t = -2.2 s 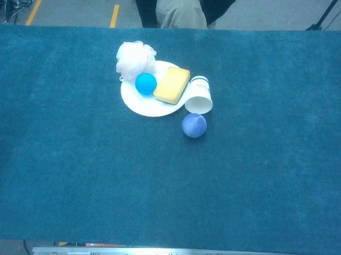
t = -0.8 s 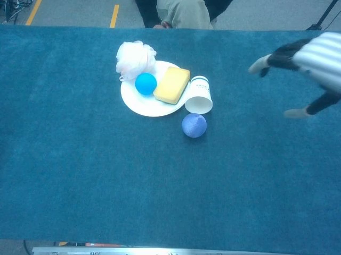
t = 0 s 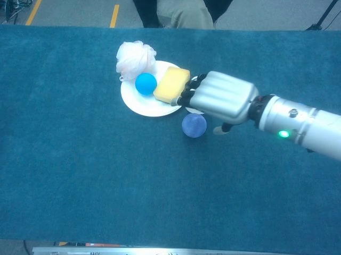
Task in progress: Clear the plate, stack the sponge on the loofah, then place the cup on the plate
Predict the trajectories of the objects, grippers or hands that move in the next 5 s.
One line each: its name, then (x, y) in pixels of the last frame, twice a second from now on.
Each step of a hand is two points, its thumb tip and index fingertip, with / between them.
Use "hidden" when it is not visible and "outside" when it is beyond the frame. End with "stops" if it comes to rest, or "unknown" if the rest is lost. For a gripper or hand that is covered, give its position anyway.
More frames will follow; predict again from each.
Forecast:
dark blue ball: (194, 125) (194, 125) (194, 126) (197, 127) (207, 129) (231, 137) (240, 137) (246, 135) stops
right robot hand: (215, 131)/(172, 104) (207, 136)/(166, 111) (205, 138)/(173, 118) (204, 139)/(181, 123) (214, 142)/(192, 125) (239, 150)/(216, 135) (248, 150)/(225, 134) (255, 147)/(227, 129) (256, 144)/(224, 123) (245, 130)/(215, 105) (231, 114)/(199, 85)

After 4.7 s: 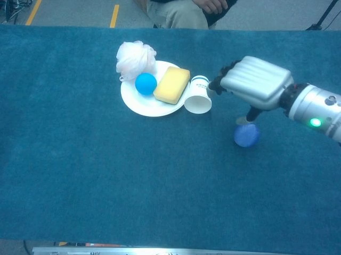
white paper cup: (198, 96) (198, 96) (198, 96) (198, 96) (203, 100) (183, 110) (163, 129) (155, 141) (150, 139) (146, 138) (142, 137)
left robot hand: outside outside outside outside outside outside outside outside outside (6, 113)/(31, 82) (62, 127)/(96, 106)
right robot hand: (237, 122)/(209, 95) (227, 109)/(192, 79) (223, 104)/(185, 74) (216, 107)/(178, 81) (217, 109)/(187, 88) (198, 118)/(171, 98) (178, 135)/(148, 117) (172, 144)/(134, 122) (185, 127)/(145, 97) (239, 86)/(202, 41) (280, 81)/(249, 31)

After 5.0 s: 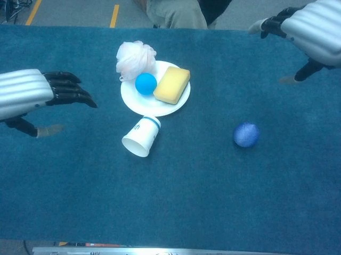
white paper cup: (142, 137) (141, 137) (141, 137) (141, 137) (141, 137) (142, 137) (142, 139) (135, 146) (114, 145) (87, 135) (78, 134)
left robot hand: (62, 127)/(96, 106) (91, 134)/(130, 117) (104, 142)/(144, 125) (119, 145)/(156, 124) (128, 146)/(161, 122) (135, 147)/(165, 123) (141, 145)/(166, 127) (136, 143)/(153, 131) (113, 138)/(125, 130) (76, 130)/(85, 120) (64, 127)/(93, 98)
right robot hand: (280, 81)/(249, 31) (293, 84)/(263, 35) (298, 86)/(271, 37) (306, 87)/(279, 38) (314, 87)/(288, 39) (320, 87)/(295, 38) (322, 88)/(298, 39) (321, 87)/(297, 38) (318, 88)/(294, 39) (312, 89)/(288, 40) (314, 88)/(290, 39)

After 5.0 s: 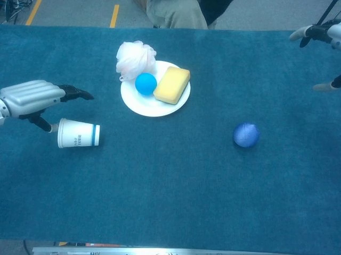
pale pink loofah: (135, 60) (135, 60) (135, 60) (135, 60) (135, 60) (136, 61) (131, 66) (125, 73) (121, 84) (129, 107) (135, 135)
bright blue ball: (146, 84) (146, 84) (146, 84) (146, 84) (146, 84) (146, 84) (146, 87) (145, 93) stops
left robot hand: (64, 127)/(93, 98) (58, 123)/(87, 95) (53, 108)/(79, 79) (69, 87)/(93, 54) (110, 79)/(135, 48) (128, 72)/(151, 46) (131, 72)/(145, 54) (128, 72)/(136, 60) (120, 79)/(129, 68) (127, 101)/(137, 90) (133, 130)/(145, 119)
right robot hand: (314, 88)/(290, 39) (313, 89)/(289, 39) (315, 88)/(291, 38) (315, 89)/(290, 37) (316, 93)/(290, 39) (321, 93)/(296, 39) (326, 92)/(302, 38) (325, 92)/(301, 38) (322, 93)/(298, 40) (322, 95)/(297, 43) (322, 97)/(296, 46)

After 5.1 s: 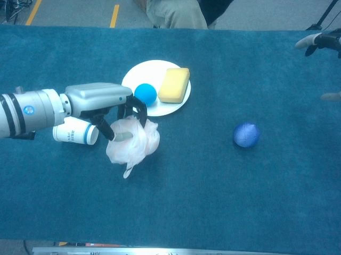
pale pink loofah: (133, 141) (136, 165) (167, 189) (164, 186) stops
bright blue ball: (145, 95) (145, 95) (145, 95) (145, 95) (145, 95) (145, 95) (145, 95) (145, 95) (144, 94) (144, 112) (153, 132)
left robot hand: (132, 135)/(143, 125) (133, 158)/(147, 148) (136, 160)/(168, 123) (126, 120)/(152, 81) (122, 103)/(143, 67) (130, 102)/(149, 68) (137, 104)/(153, 76) (145, 105)/(157, 83) (147, 103)/(153, 86) (144, 122)/(156, 103) (150, 140)/(166, 114)
right robot hand: (321, 97)/(296, 46) (322, 97)/(296, 46) (323, 95)/(299, 45) (322, 98)/(296, 46) (321, 99)/(296, 47) (324, 98)/(299, 46) (327, 97)/(303, 45) (330, 97)/(306, 45) (329, 97)/(305, 45) (325, 98)/(300, 47) (325, 99)/(301, 48)

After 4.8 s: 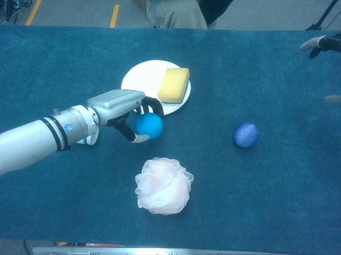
bright blue ball: (149, 126) (158, 140) (158, 140) (158, 140) (158, 140) (158, 140) (158, 140) (160, 140) (168, 134) (203, 111) (242, 102)
left robot hand: (149, 137)/(161, 115) (152, 145)/(174, 111) (120, 110)/(137, 66) (84, 77)/(95, 24) (36, 59)/(35, 0) (13, 58)/(5, 0) (3, 59)/(0, 0) (1, 61)/(0, 0) (1, 63)/(0, 0) (5, 67)/(0, 0) (13, 73)/(10, 7)
right robot hand: (325, 99)/(300, 48) (326, 99)/(302, 48) (306, 108)/(274, 59) (282, 117)/(243, 72) (244, 130)/(197, 96) (207, 143)/(161, 117) (187, 148)/(144, 125) (180, 151)/(143, 130) (181, 144)/(151, 126) (214, 122)/(189, 102) (252, 113)/(228, 92)

